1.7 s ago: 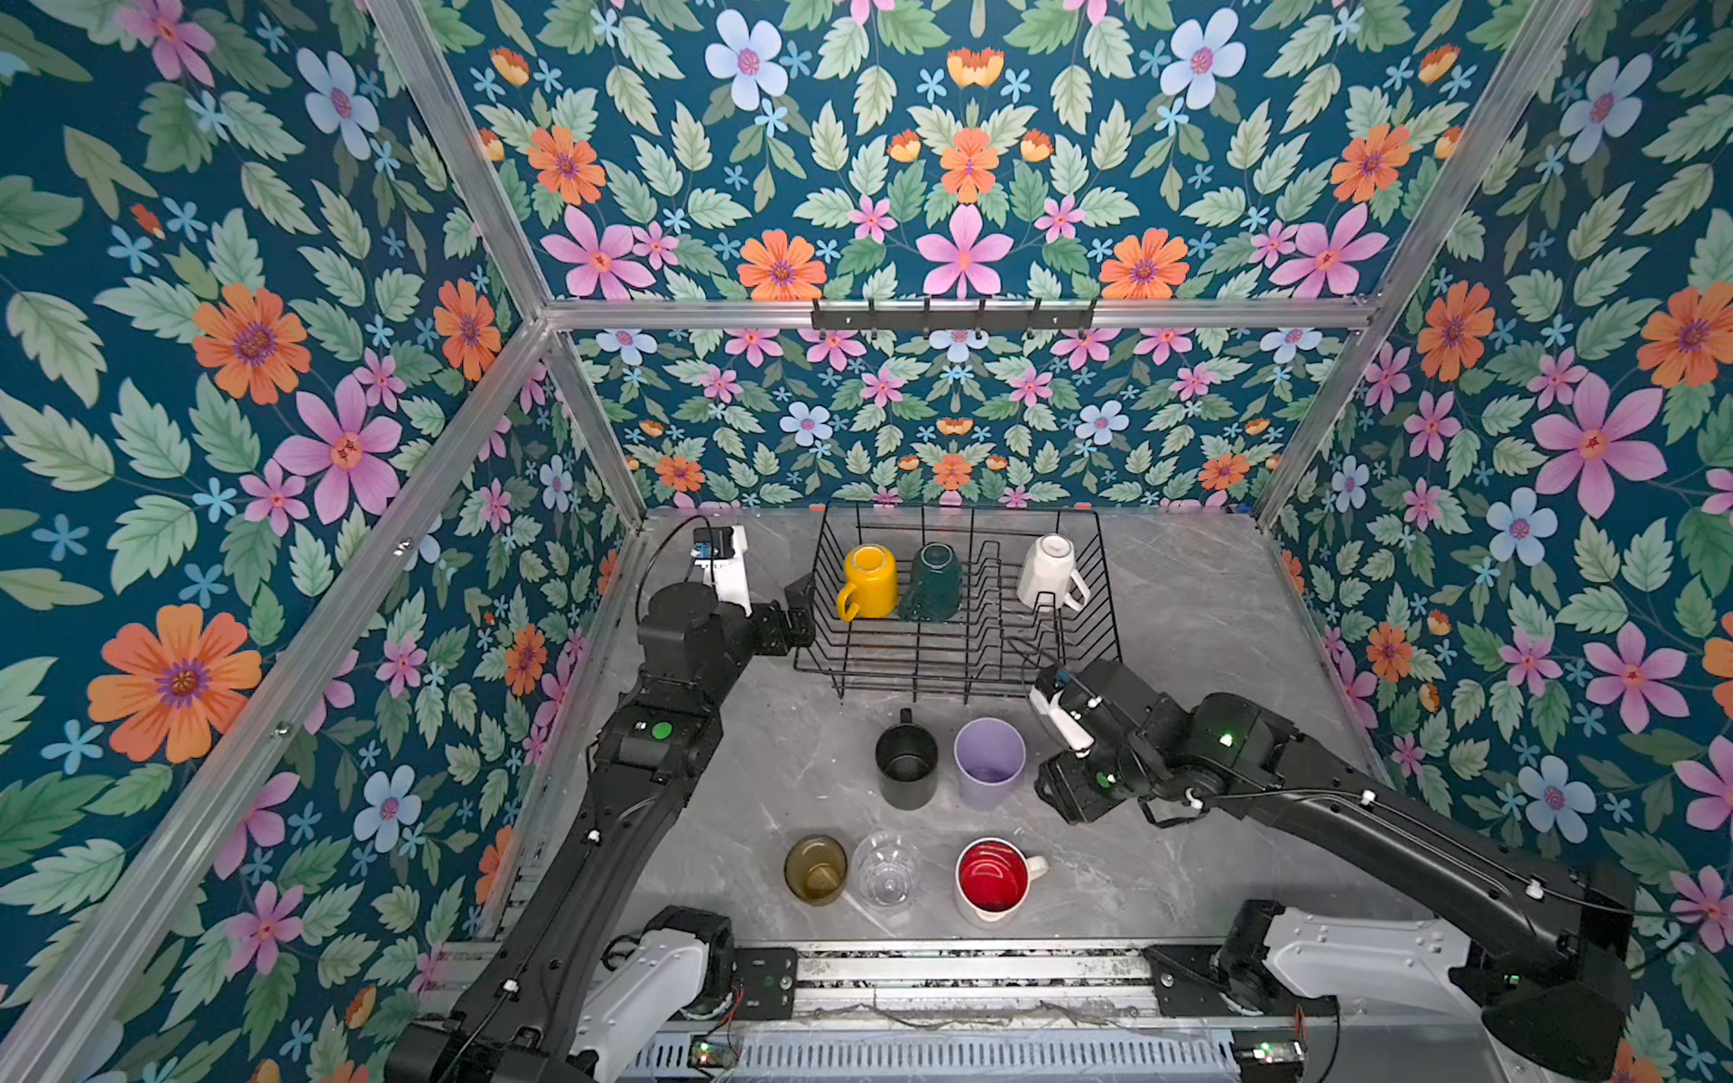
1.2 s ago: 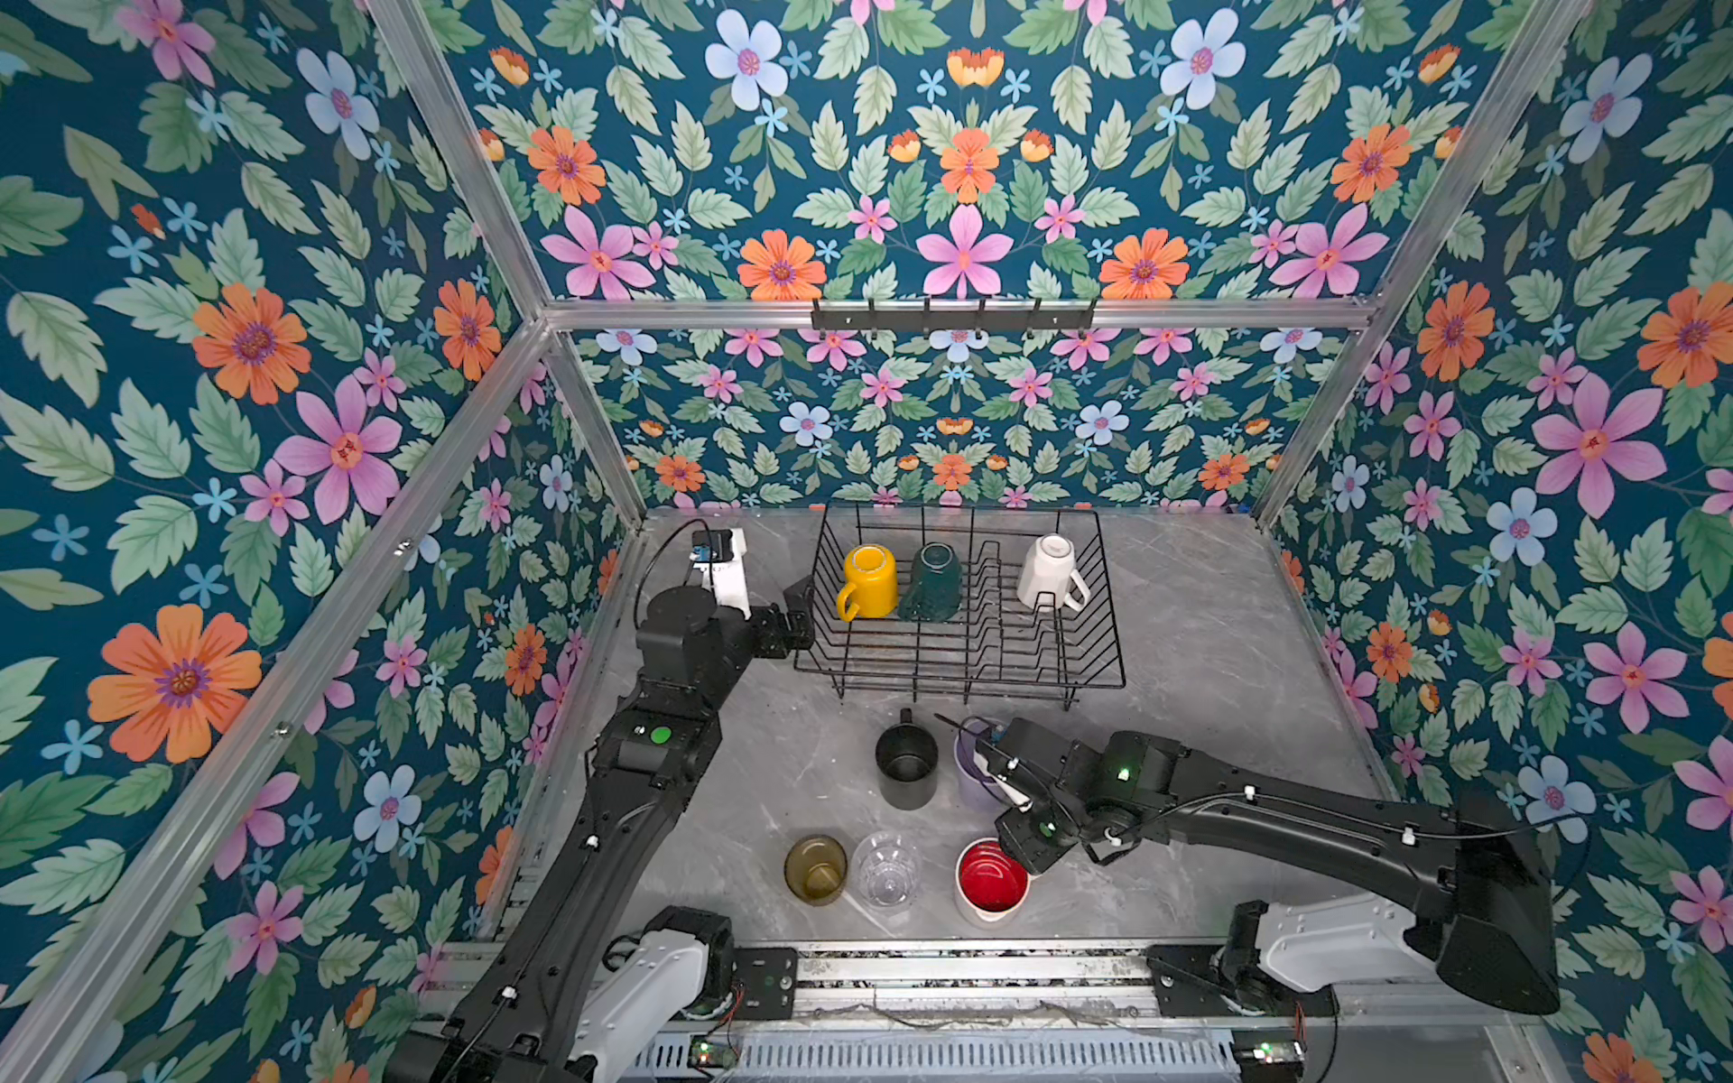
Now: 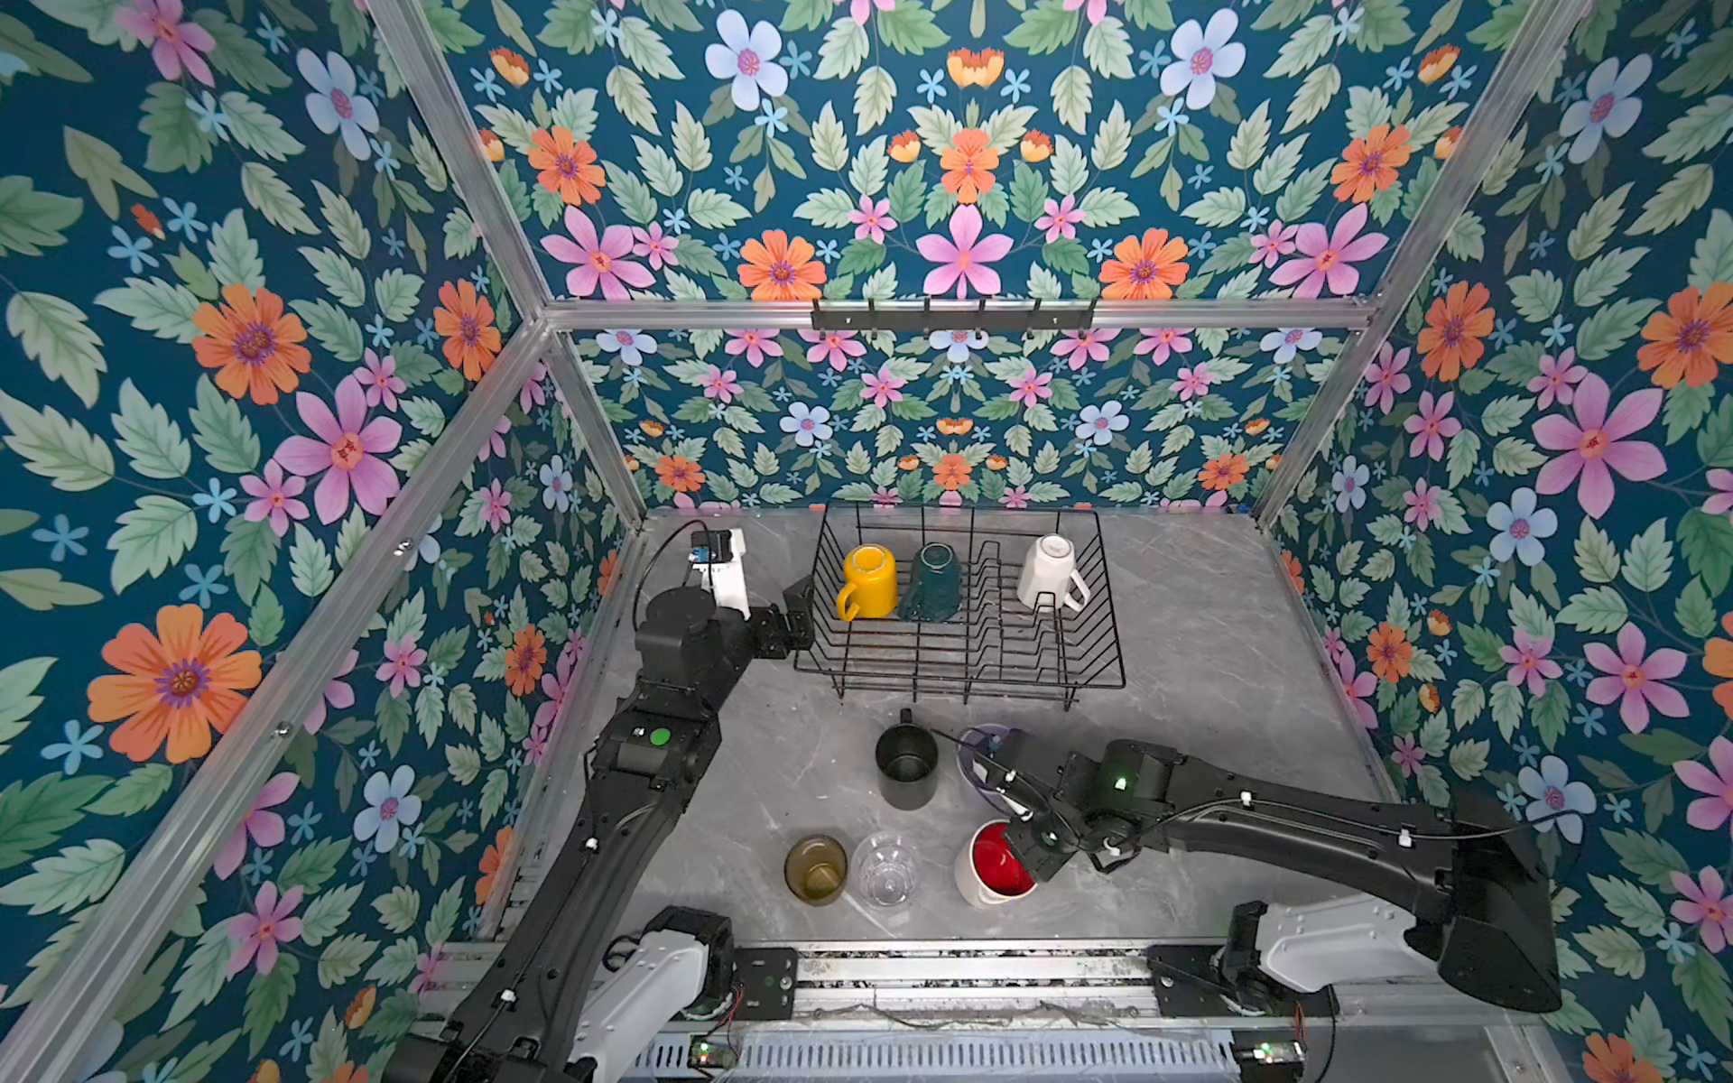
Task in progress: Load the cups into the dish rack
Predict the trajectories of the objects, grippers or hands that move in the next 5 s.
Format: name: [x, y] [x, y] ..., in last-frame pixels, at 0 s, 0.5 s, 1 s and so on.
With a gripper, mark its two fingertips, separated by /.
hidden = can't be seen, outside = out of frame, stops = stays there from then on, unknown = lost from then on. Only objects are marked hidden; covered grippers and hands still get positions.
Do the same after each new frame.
white mug with red interior: [996, 864] [1024, 855] [1018, 775] [1005, 678] [988, 612] [974, 628] [952, 641] [927, 646] [904, 650] [891, 652] [886, 650]
robot's left gripper: [740, 579]/[813, 581] [744, 579]/[816, 583] [779, 574]/[842, 586] [852, 579]/[886, 616] [903, 600]/[926, 664] [911, 608]/[932, 679] stops
robot's right gripper: [1021, 845]/[1025, 842] [1041, 836]/[1044, 832] [1066, 760]/[1069, 758] [1038, 653]/[1040, 654] [1012, 609]/[1014, 609] [992, 624]/[993, 624] [974, 633]/[975, 633] [944, 640]/[945, 639] [920, 645]/[921, 644] [907, 648]/[907, 648] [901, 646]/[902, 646]

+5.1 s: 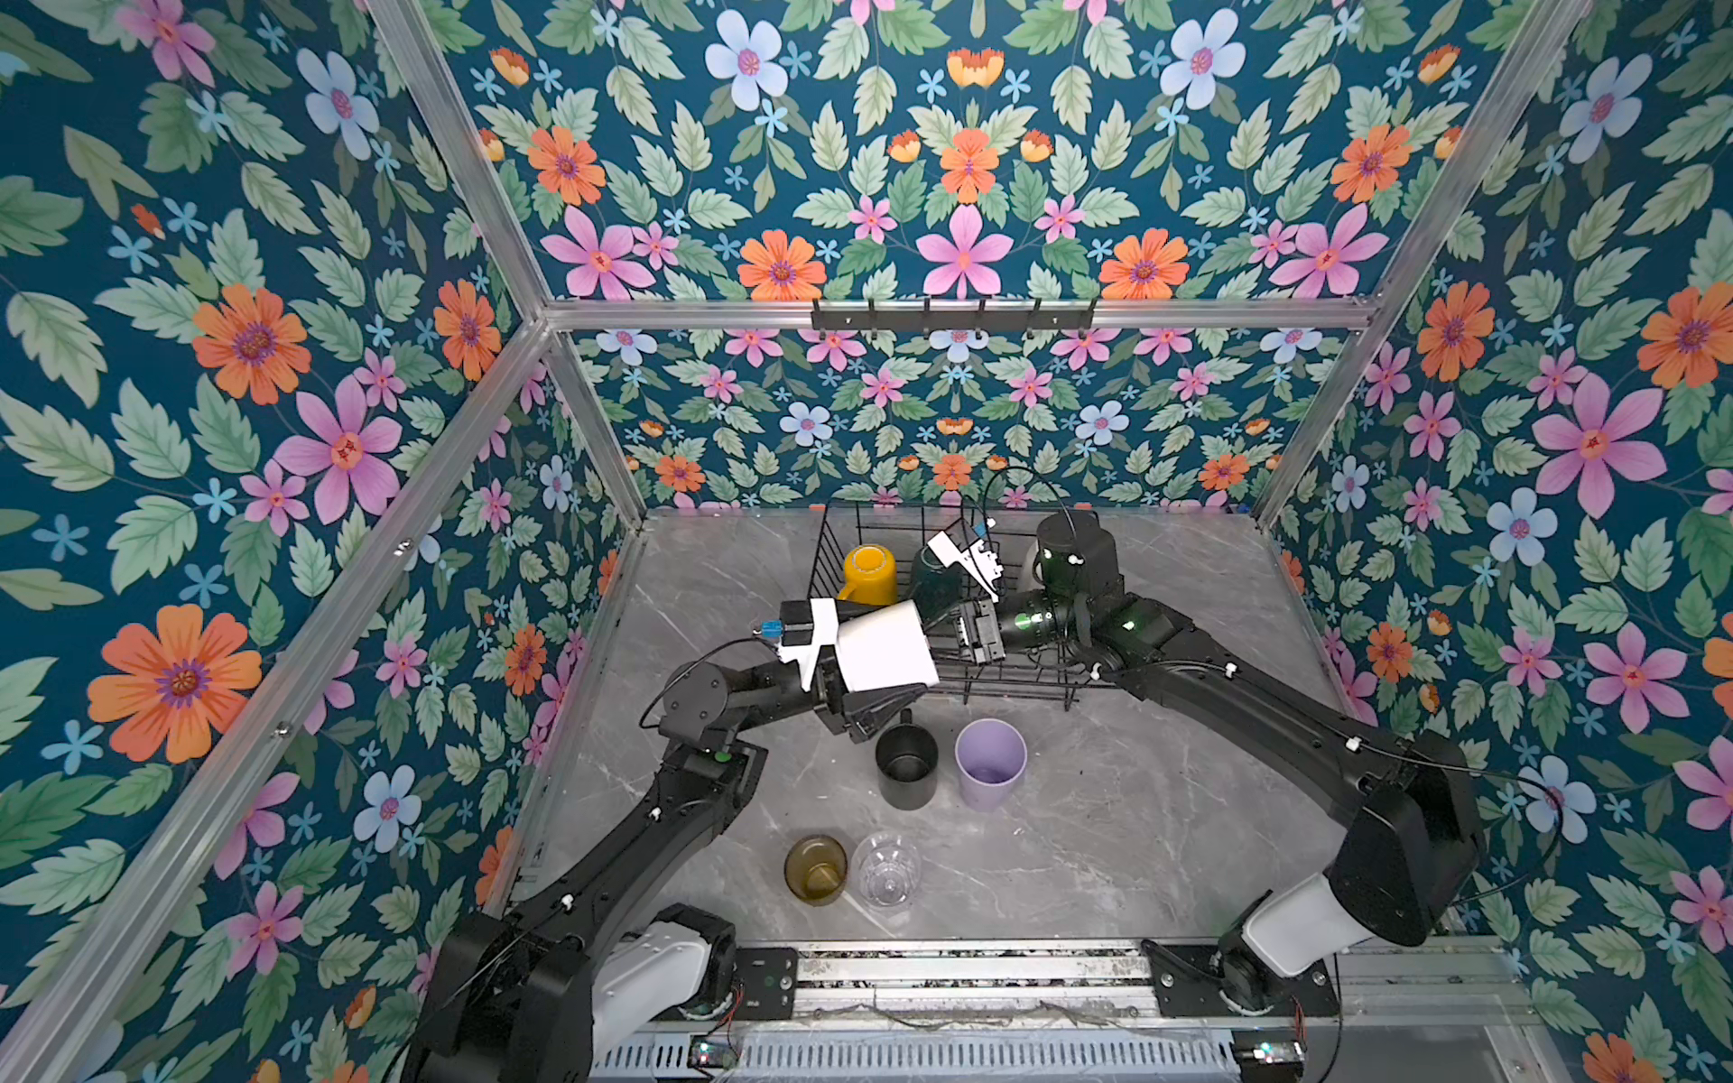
white mug with red interior: [885, 650] [877, 644] [881, 618] [884, 592] [880, 595] [872, 616] [866, 630] stops
robot's left gripper: [908, 614]/[926, 684] [895, 604]/[920, 671] [893, 560]/[927, 614] [883, 564]/[928, 590] [860, 588]/[909, 608] [853, 612]/[901, 632] [854, 627]/[900, 649] stops
robot's right gripper: [901, 646]/[901, 646] [899, 642]/[902, 641] [958, 620]/[970, 621] [1017, 626]/[1059, 625] [1031, 637]/[1080, 633] [1035, 645]/[1085, 640] stops

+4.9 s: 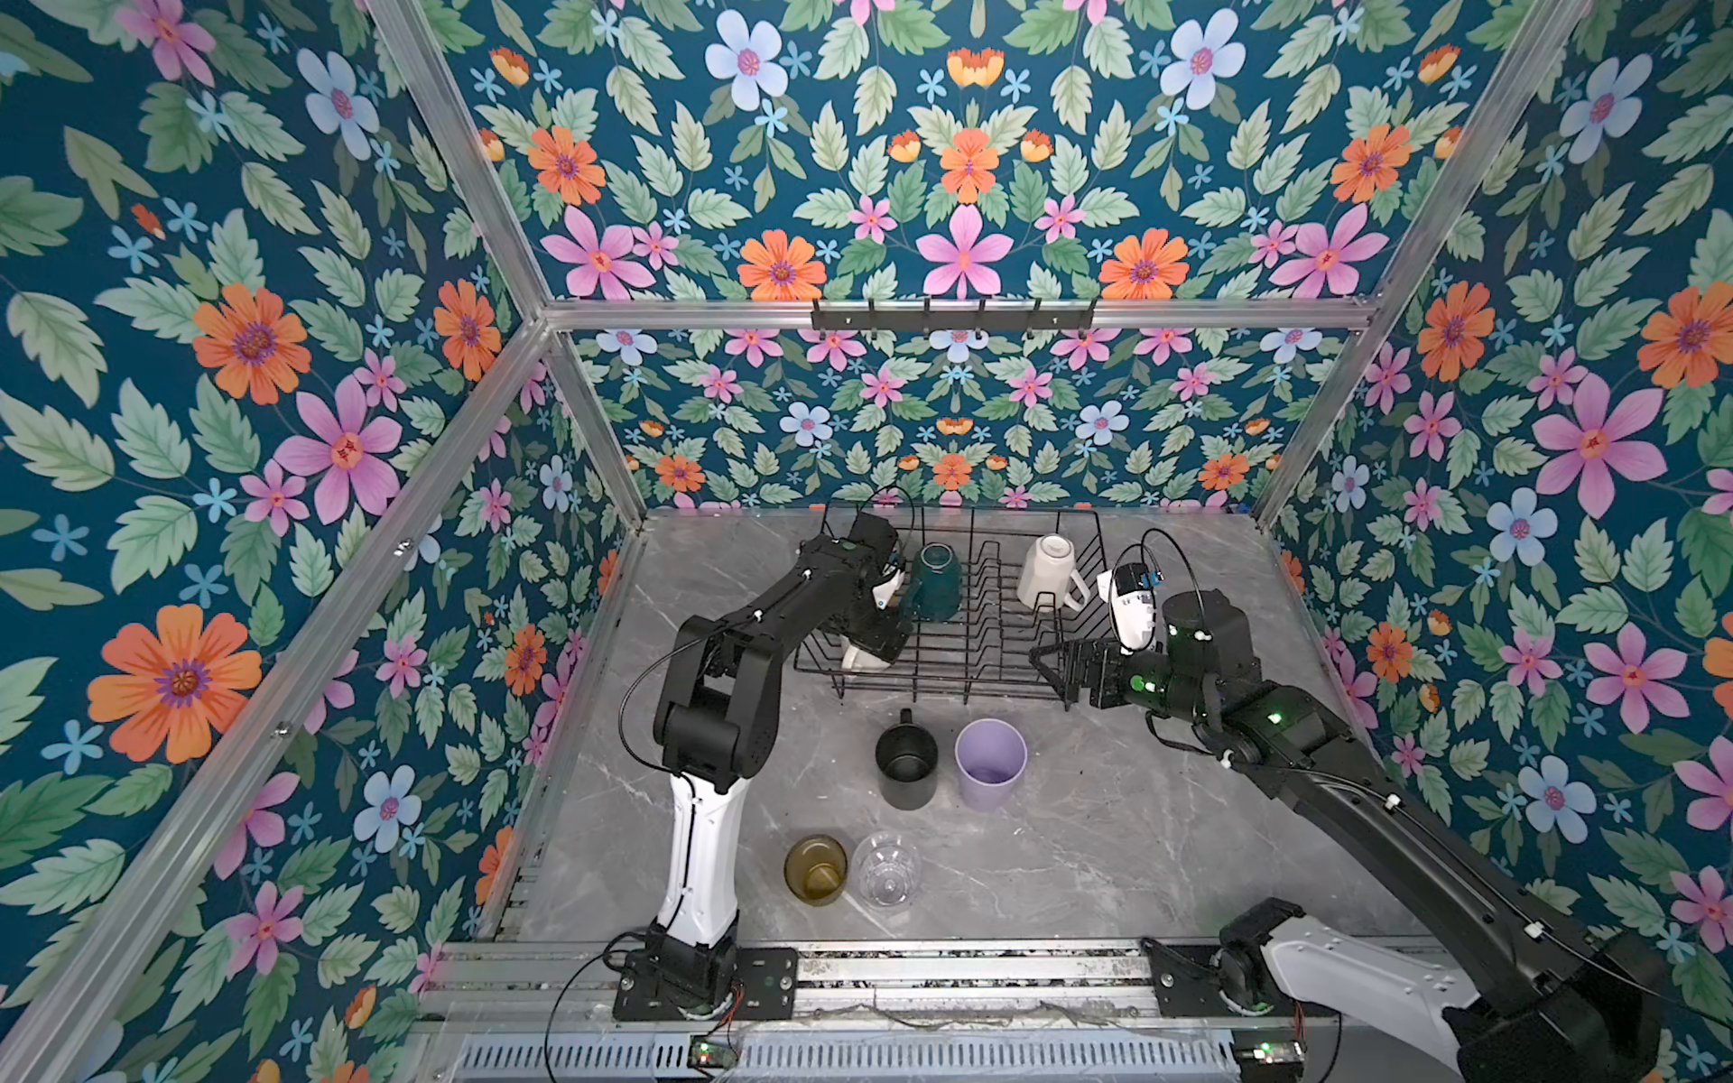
black mug: [907, 764] [907, 764] [907, 764] [907, 764] [907, 764] [907, 764] [907, 764] [896, 758] [896, 743] [930, 701] [968, 666]
robot's left gripper: [845, 632]/[897, 656] [845, 621]/[899, 645] [818, 566]/[882, 585] [718, 566]/[790, 555] [707, 565]/[778, 551] [699, 565]/[771, 551] [692, 562]/[766, 549] [692, 564]/[766, 551] [692, 566]/[766, 553] [718, 556]/[787, 550] [813, 549]/[858, 568]
robot's right gripper: [1032, 655]/[1081, 651] [1030, 655]/[1077, 652] [994, 676]/[1037, 663] [927, 715]/[963, 690] [907, 738]/[938, 716] [911, 739]/[936, 721] [915, 744]/[933, 730] [917, 738]/[919, 737] [916, 726]/[919, 723] [955, 678]/[958, 676] [1003, 653]/[1006, 651]

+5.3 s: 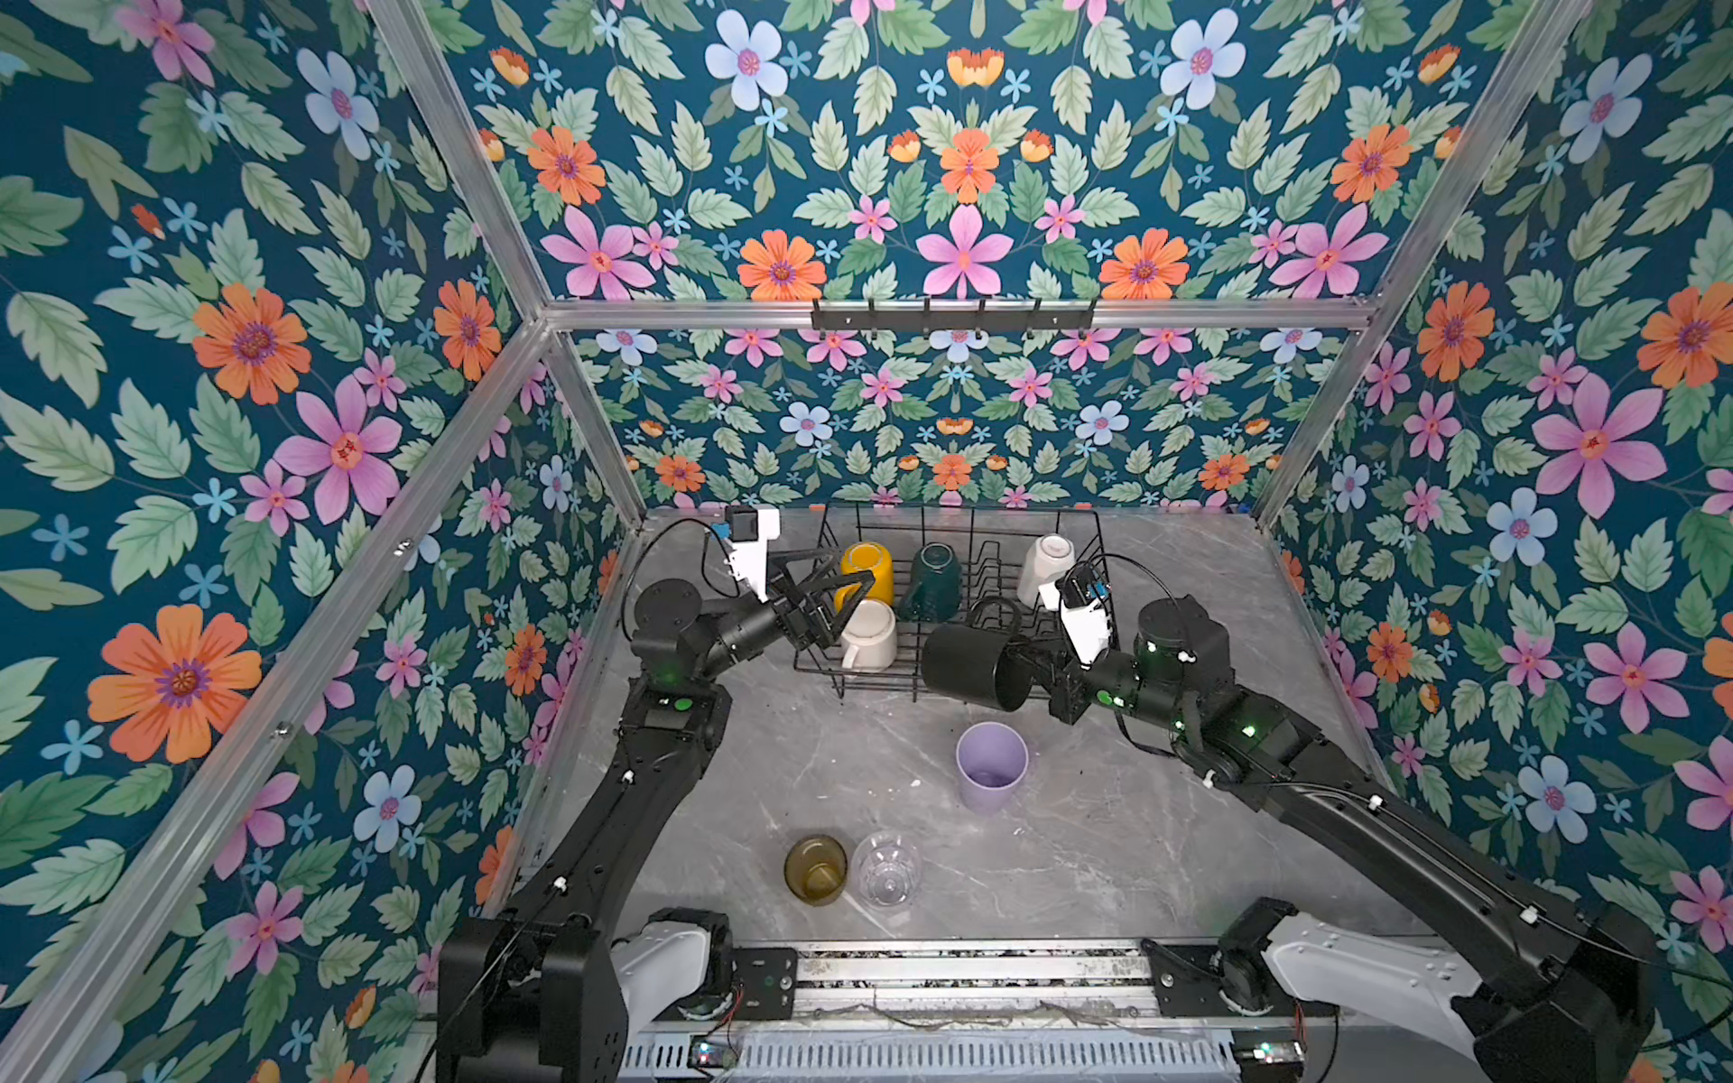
black mug: [975, 666] [985, 624] [989, 608] [972, 634] [961, 646] [952, 640] [936, 641] [923, 642] [921, 640] [922, 641] [930, 601]
robot's left gripper: [838, 552]/[871, 575] [865, 574]/[882, 605] [894, 578]/[910, 624] [924, 592]/[932, 640] [934, 600]/[932, 649] [947, 613]/[939, 663] [949, 616]/[939, 666] [951, 618]/[941, 666] [952, 621]/[943, 664] [955, 621]/[944, 665] [953, 585]/[958, 626]
robot's right gripper: [1008, 648]/[1011, 645] [1013, 592]/[1016, 591] [1024, 603]/[1027, 603] [1001, 615]/[1002, 613] [992, 629]/[994, 626] [985, 609]/[986, 605] [965, 610]/[966, 606] [949, 613]/[949, 609] [947, 611]/[948, 607] [952, 609]/[957, 591] [988, 619]/[1020, 587]

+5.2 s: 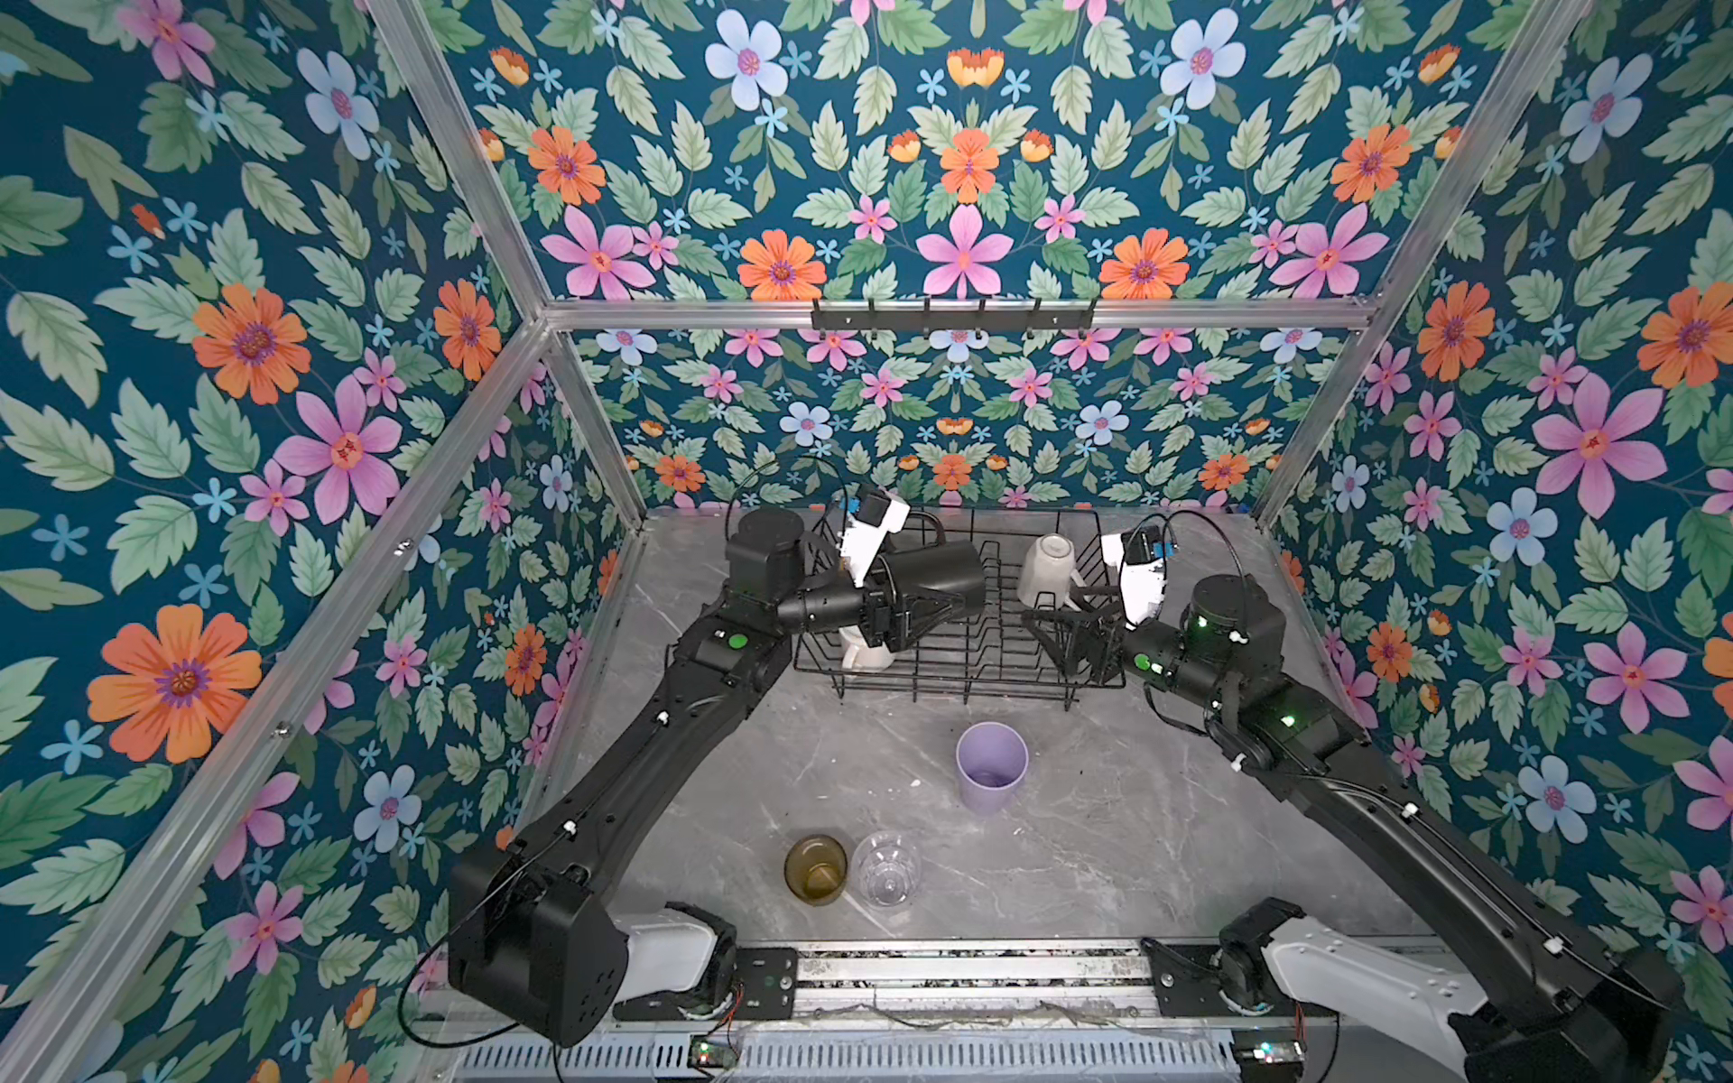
black mug: [934, 579] [937, 601] [945, 617] [947, 630] stops
robot's left gripper: [938, 568]/[963, 601] [921, 591]/[966, 618] [928, 607]/[972, 638] [933, 631]/[973, 664] [929, 638]/[968, 670] [923, 638]/[963, 669] [919, 635]/[962, 668] [917, 625]/[966, 663] [901, 584]/[958, 621] [825, 567]/[896, 585] [787, 571]/[856, 574]
robot's right gripper: [1024, 615]/[1068, 594] [1063, 620]/[1118, 616] [1070, 634]/[1127, 631] [1071, 641]/[1128, 639] [1069, 644]/[1125, 642] [1065, 644]/[1120, 643] [1063, 645]/[1117, 645] [1061, 645]/[1115, 645] [1059, 665]/[1106, 666] [1013, 721]/[1058, 712] [989, 748]/[1024, 739]

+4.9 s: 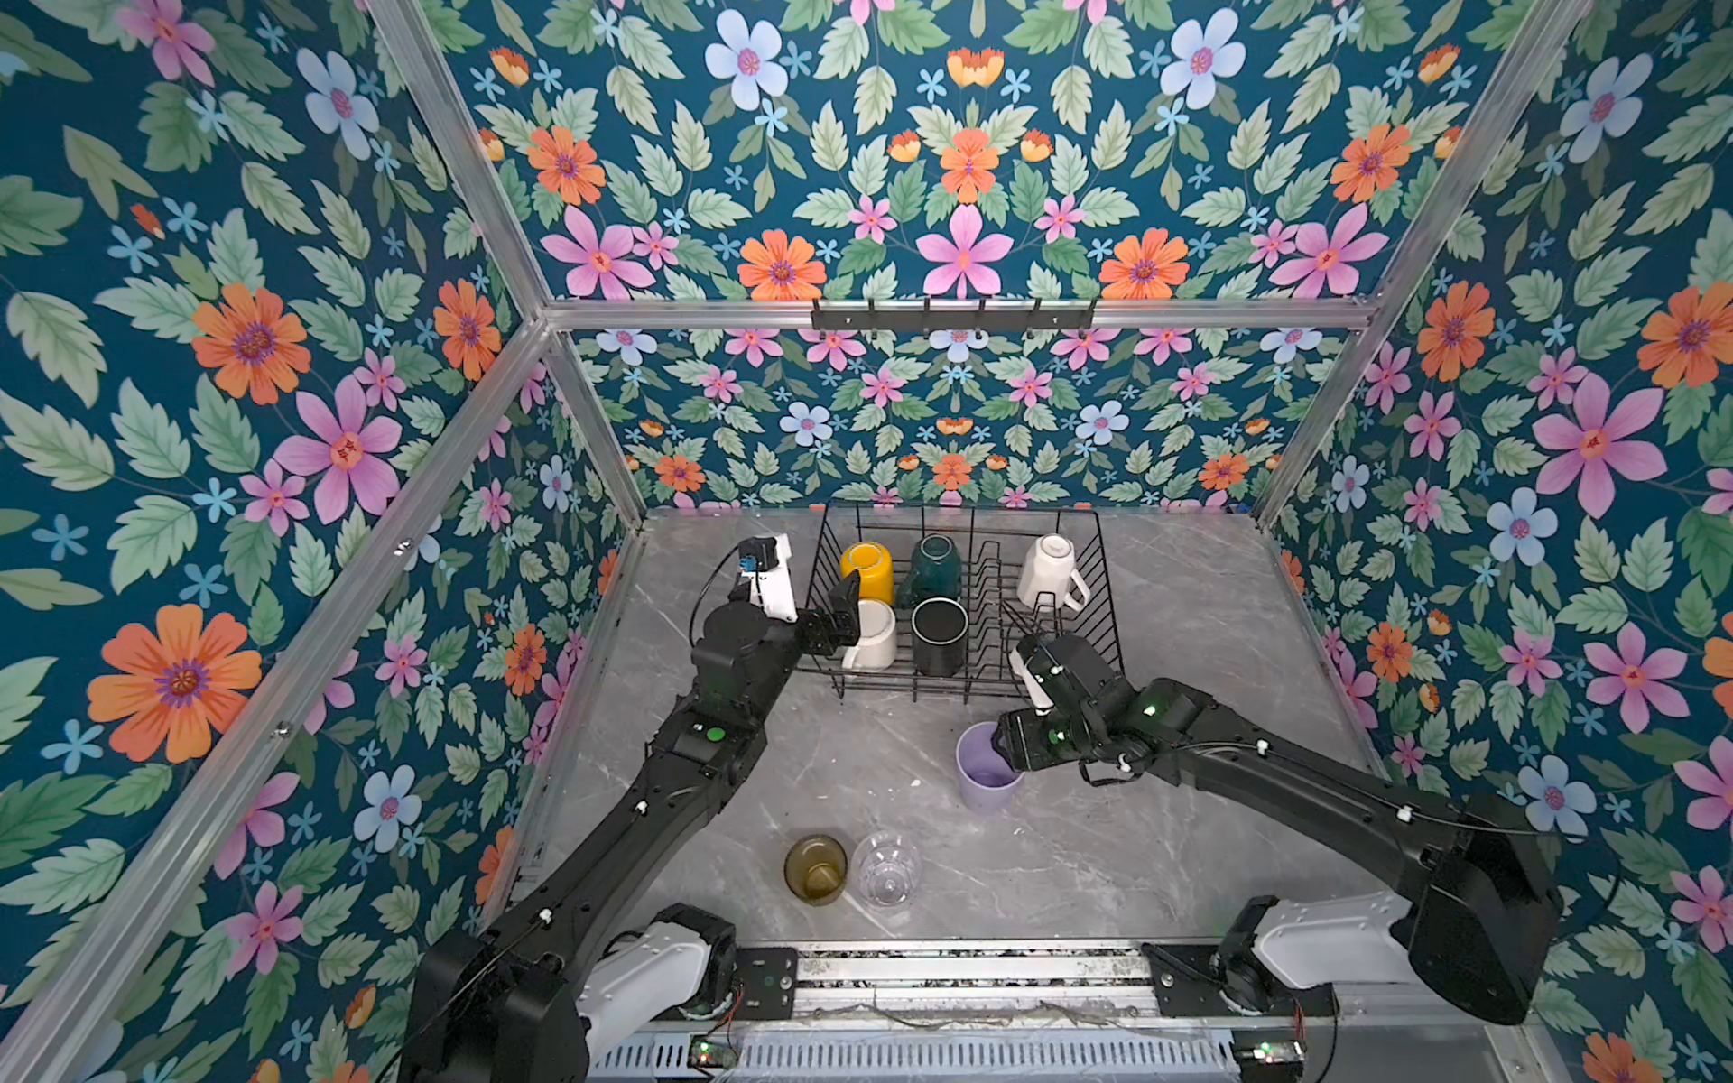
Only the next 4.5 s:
lavender cup: [991, 764] [992, 752] [1019, 690] [1013, 639] [976, 630] [944, 641] [933, 638] stops
robot's left gripper: [788, 572]/[857, 575] [786, 575]/[854, 578] [829, 571]/[888, 594] [917, 596]/[935, 653] [926, 602]/[936, 663] [929, 607]/[935, 668] [931, 609]/[934, 669] [931, 611]/[931, 659] stops
robot's right gripper: [994, 745]/[1036, 736] [1010, 741]/[1013, 740] [1039, 700]/[1042, 700] [1051, 632]/[1052, 633] [1002, 631]/[1002, 631] [968, 636]/[968, 636] [954, 632]/[954, 633] stops

